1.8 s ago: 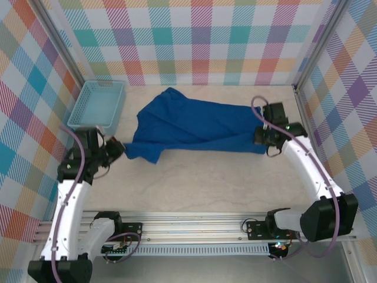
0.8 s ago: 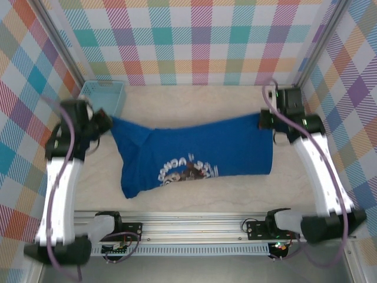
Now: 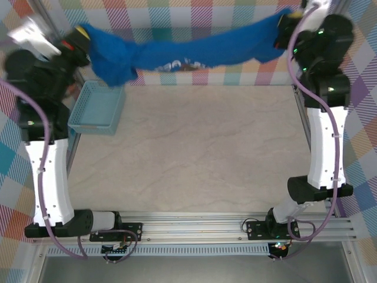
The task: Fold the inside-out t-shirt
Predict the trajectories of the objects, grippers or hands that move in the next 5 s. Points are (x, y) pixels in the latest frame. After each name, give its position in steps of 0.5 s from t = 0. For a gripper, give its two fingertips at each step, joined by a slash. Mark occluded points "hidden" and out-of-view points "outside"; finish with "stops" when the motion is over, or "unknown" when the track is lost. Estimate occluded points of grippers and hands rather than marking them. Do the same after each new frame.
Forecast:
blue t-shirt: (186, 50) (188, 118) (190, 124) (193, 130) (196, 136) (184, 143) (173, 151) (192, 137) (192, 48) (193, 108) (195, 135)
robot's left gripper: (84, 29)/(84, 29) (147, 157)/(148, 157) (141, 160)/(141, 160) (137, 169)/(137, 169) (143, 189)/(143, 189) (118, 126)/(118, 126) (46, 110)/(46, 110) (95, 55)/(95, 55) (75, 13)/(75, 13) (152, 158)/(152, 158) (151, 170)/(151, 170)
robot's right gripper: (286, 14)/(286, 14) (247, 146)/(247, 146) (262, 150)/(262, 150) (266, 153)/(267, 153) (272, 161)/(273, 161) (278, 124)/(278, 124) (315, 117)/(315, 117) (278, 70)/(278, 70) (290, 6)/(290, 6) (255, 141)/(255, 141) (262, 155)/(262, 155)

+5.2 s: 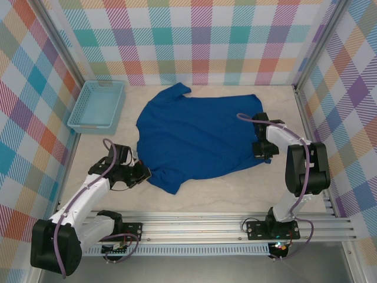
blue t-shirt: (196, 136) (196, 136) (197, 142) (197, 143) (197, 143) (196, 144) stops
robot's left gripper: (150, 175)/(150, 175) (146, 182)/(146, 182) (144, 199)/(149, 194) (139, 137)/(152, 131) (147, 123)/(159, 118) (137, 126)/(149, 120) (136, 126)/(148, 121) (141, 136)/(154, 130) (137, 158)/(151, 152) (137, 159)/(151, 153) (137, 163)/(150, 157)
robot's right gripper: (265, 157)/(266, 157) (275, 162)/(277, 162) (274, 165)/(280, 164) (247, 123)/(258, 124) (240, 112)/(249, 116) (243, 117)/(251, 122) (246, 122)/(254, 127) (245, 133)/(255, 137) (259, 150)/(264, 152) (260, 155)/(263, 157) (268, 154)/(268, 154)

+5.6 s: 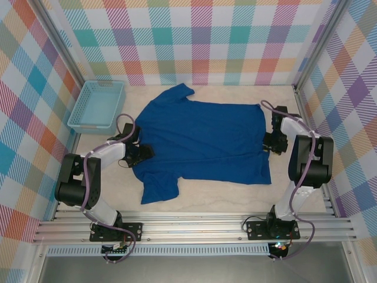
robot's left gripper: (137, 161)/(150, 156) (137, 156)/(151, 150) (138, 157)/(152, 151) (138, 158)/(152, 153) (139, 167)/(152, 162) (139, 167)/(152, 161) (139, 166)/(152, 161) (139, 167)/(153, 161) (134, 173)/(148, 167) (135, 203)/(150, 197) (142, 201)/(148, 199)
robot's right gripper: (267, 151)/(274, 153) (264, 165)/(268, 167) (257, 167)/(262, 170) (263, 170)/(264, 170) (267, 172)/(267, 172) (274, 170)/(274, 170) (279, 165)/(281, 166) (260, 164)/(267, 165) (233, 163)/(241, 164) (226, 158)/(234, 160) (228, 157)/(236, 158)

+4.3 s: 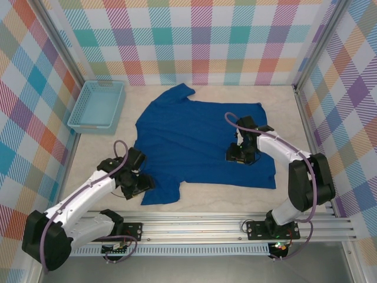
blue t-shirt: (198, 145) (197, 146) (197, 147) (197, 147) (197, 147) (197, 147) (198, 144) (199, 132) (199, 127) stops
robot's left gripper: (137, 194)/(151, 189) (141, 201)/(151, 198) (145, 199)/(147, 199) (151, 195)/(151, 195) (154, 190)/(154, 190) (154, 190)/(154, 190) (149, 182)/(150, 182) (150, 139)/(150, 139) (149, 125)/(149, 125) (151, 120)/(153, 119) (148, 130)/(156, 124)
robot's right gripper: (229, 160)/(237, 161) (226, 158)/(234, 159) (235, 158)/(244, 161) (263, 173)/(272, 181) (269, 184)/(276, 193) (269, 188)/(271, 190) (273, 182)/(273, 182) (270, 151)/(270, 151) (264, 133)/(264, 133) (258, 126)/(263, 130) (242, 124)/(249, 127)

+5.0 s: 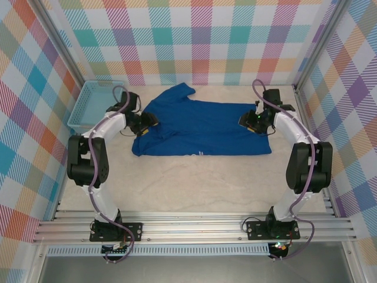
blue t-shirt: (199, 126) (199, 126) (199, 126) (199, 126) (199, 126) (200, 127) (202, 127) (205, 128) (206, 129) (205, 132) (201, 141)
robot's left gripper: (148, 130)/(156, 124) (162, 138)/(169, 134) (167, 127)/(167, 127) (171, 107)/(172, 107) (156, 122)/(164, 120) (139, 149)/(147, 146) (138, 148)/(138, 148) (132, 156)/(133, 156) (146, 156)/(150, 156) (139, 168)/(139, 168) (128, 168)/(137, 164)
robot's right gripper: (242, 124)/(249, 128) (239, 125)/(246, 129) (239, 125)/(246, 129) (239, 126)/(246, 130) (234, 130)/(241, 133) (241, 135)/(249, 139) (252, 145)/(260, 148) (257, 146)/(266, 148) (255, 145)/(263, 147) (261, 153)/(271, 154) (255, 152)/(264, 153)

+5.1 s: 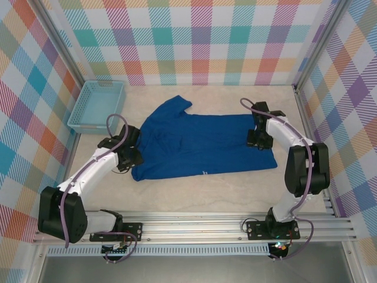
blue t-shirt: (200, 143) (199, 149) (197, 154) (197, 154) (197, 154) (197, 154) (197, 154) (197, 154) (197, 153) stops
robot's left gripper: (127, 165)/(137, 161) (152, 167)/(160, 164) (145, 174)/(155, 171) (147, 145)/(160, 141) (150, 125)/(163, 122) (156, 121)/(169, 119) (166, 107)/(178, 106) (174, 105)/(180, 105) (177, 103)/(177, 103) (171, 89)/(171, 89) (159, 116)/(159, 116)
robot's right gripper: (251, 146)/(261, 148) (250, 150)/(259, 152) (255, 165)/(265, 168) (259, 135)/(269, 139) (257, 129)/(266, 132) (263, 128)/(268, 129) (263, 128)/(267, 129) (262, 128)/(266, 129) (264, 126)/(264, 126) (263, 122)/(264, 122) (266, 134)/(267, 135)

